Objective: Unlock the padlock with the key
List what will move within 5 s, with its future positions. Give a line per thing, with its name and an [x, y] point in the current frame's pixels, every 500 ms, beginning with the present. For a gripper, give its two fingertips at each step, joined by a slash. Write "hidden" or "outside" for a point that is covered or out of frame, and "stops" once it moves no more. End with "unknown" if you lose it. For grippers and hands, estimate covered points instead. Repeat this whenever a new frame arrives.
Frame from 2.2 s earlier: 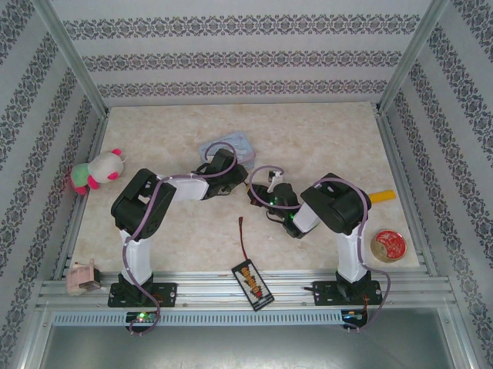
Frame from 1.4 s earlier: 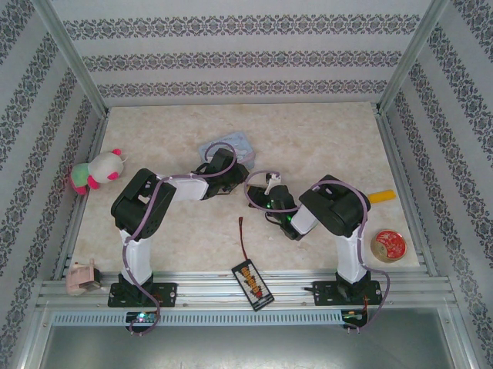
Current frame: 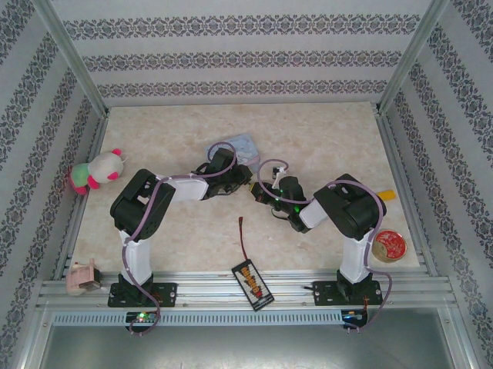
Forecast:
robot's left gripper: [245, 180]/[250, 176] [246, 180]/[250, 176] [246, 180]/[250, 176] [244, 179]/[248, 175] [244, 180]/[249, 176] [246, 181]/[250, 177] [246, 181]/[250, 177] [244, 182]/[252, 176] [237, 180]/[254, 169] stops

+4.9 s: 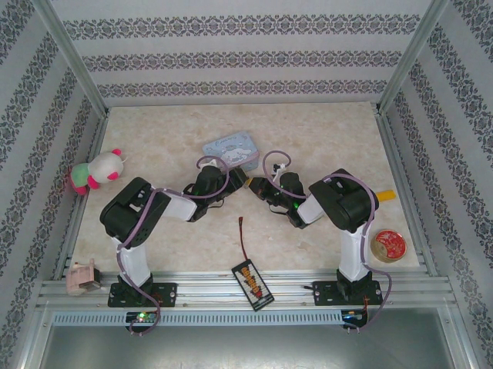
small silver key with ring: [249, 183] [249, 182] [249, 181] [248, 183] [246, 189] stops
robot's left gripper: [234, 181]/[244, 174] [237, 179]/[243, 174] [240, 175]/[242, 173] [241, 175]/[241, 174] [241, 180]/[241, 180] stops
robot's right gripper: [248, 181]/[249, 182] [248, 181]/[248, 181] [247, 180]/[248, 181] [248, 180]/[248, 180] [254, 188]/[257, 190] [246, 196]/[251, 196] [244, 198]/[250, 197] [242, 196]/[250, 193] [243, 196]/[250, 193] stops

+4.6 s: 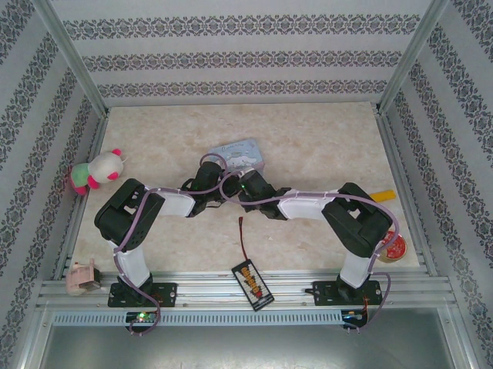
robot's left gripper: [242, 185]/[243, 185] [243, 184]/[243, 183] [244, 183]/[245, 183] [243, 183]/[245, 181] [238, 186]/[249, 178] [229, 180]/[246, 170] [226, 180]/[243, 170] [211, 179]/[229, 167] [187, 170]/[210, 160] [175, 164]/[200, 154] [176, 160]/[200, 150]
robot's right gripper: [246, 194]/[249, 193] [246, 193]/[248, 192] [247, 192]/[249, 192] [249, 189]/[250, 189] [249, 188]/[250, 188] [246, 189]/[246, 189] [245, 192]/[248, 191] [244, 195]/[251, 193] [238, 188]/[251, 186] stops

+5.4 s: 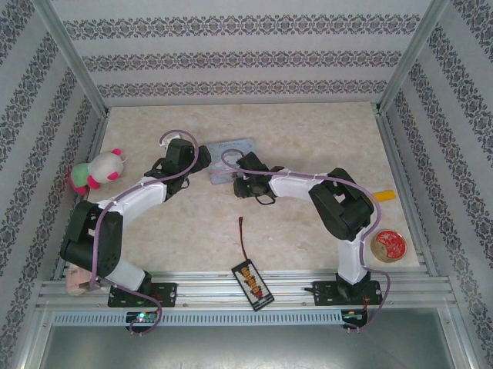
small black padlock: [238, 184] [240, 184] [242, 183] [244, 183] [245, 183] [245, 182] [245, 182] [245, 181] [245, 179] stops
robot's left gripper: [179, 163]/[203, 153] [189, 163]/[215, 157] [196, 163]/[222, 160] [200, 167]/[225, 164] stops
robot's right gripper: [240, 189]/[248, 188] [242, 188]/[247, 188] [244, 188]/[250, 188] [245, 187]/[250, 188] [244, 187]/[249, 188] [244, 186]/[249, 187] [244, 185]/[249, 187] [244, 184]/[248, 186] [244, 183]/[248, 185] [244, 181]/[248, 183] [245, 178]/[248, 180]

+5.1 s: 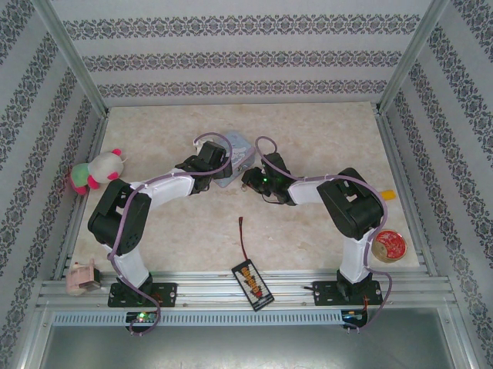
small black padlock: [246, 176] [246, 175] [248, 172] [254, 169] [262, 173] [271, 180] [280, 187] stops
small silver key with ring: [244, 188] [244, 187] [246, 182] [253, 179] [262, 183] [272, 190] [281, 197] [285, 199] stops
robot's left gripper: [198, 167]/[224, 165] [199, 167]/[224, 165] [198, 168]/[224, 166] [197, 169]/[223, 167] [188, 173]/[214, 170] [180, 171]/[202, 160] [194, 164]/[211, 155] [204, 149]/[220, 140] [204, 147]/[222, 137] [187, 154]/[206, 144] [174, 156]/[195, 146]
robot's right gripper: [245, 177]/[249, 180] [246, 177]/[249, 179] [246, 175]/[250, 177] [252, 170]/[256, 173] [263, 175]/[267, 177] [280, 189]/[285, 190] [282, 192]/[288, 192] [285, 193]/[290, 194] [284, 195]/[290, 196] [282, 191]/[289, 192] [280, 189]/[295, 190]

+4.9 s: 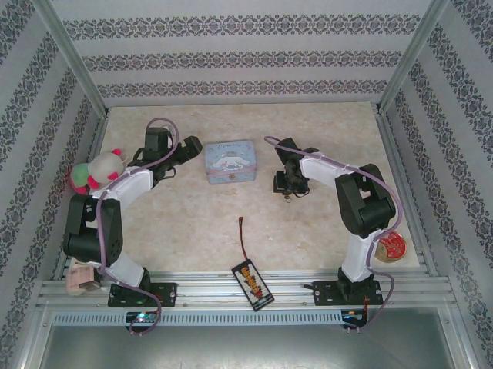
robot's left gripper: [177, 156]/[197, 145] [159, 160]/[182, 151] [138, 174]/[164, 164] [133, 181]/[159, 171] [129, 177]/[157, 170] [139, 175]/[165, 172] [149, 172]/[174, 173] stops
robot's right gripper: [280, 190]/[294, 191] [291, 178]/[312, 181] [312, 177]/[340, 182] [343, 173]/[372, 185] [346, 179]/[373, 191] [338, 170]/[366, 178] [335, 169]/[364, 176] [331, 172]/[359, 176] [327, 169]/[354, 173] [316, 166]/[341, 165] [317, 167]/[342, 166]

